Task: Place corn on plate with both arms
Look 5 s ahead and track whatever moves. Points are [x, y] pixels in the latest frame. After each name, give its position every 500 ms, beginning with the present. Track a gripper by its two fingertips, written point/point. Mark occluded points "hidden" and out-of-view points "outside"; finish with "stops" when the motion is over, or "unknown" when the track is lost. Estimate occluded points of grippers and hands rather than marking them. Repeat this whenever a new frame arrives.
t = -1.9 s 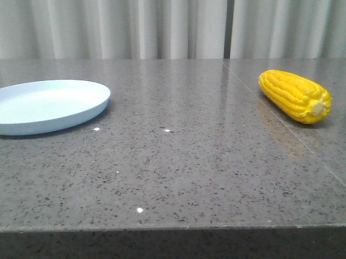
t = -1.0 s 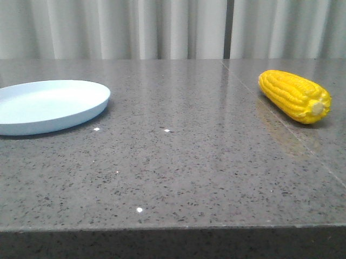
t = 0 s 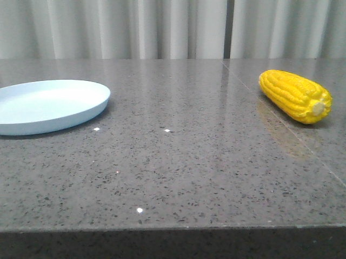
light blue plate: [38, 107] [38, 107] [38, 107] [38, 107] [44, 104] [54, 99] [63, 94] [132, 81] [143, 103] [148, 113] [148, 113]
robot's left gripper: outside outside outside outside outside outside/[1, 105] [3, 74]/[5, 74] [75, 69]/[76, 69] [71, 83]/[94, 77] outside outside

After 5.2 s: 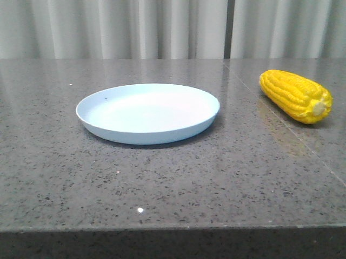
yellow corn cob: [295, 96] [295, 96] [295, 96] [294, 96] [289, 87] [249, 53] [158, 91] [146, 102] [130, 103] stops
robot's right gripper: outside outside outside [273, 79]/[311, 84] [277, 82]/[302, 86] [229, 40]/[257, 45] [145, 89]/[175, 93] [139, 77]/[184, 86] outside outside outside

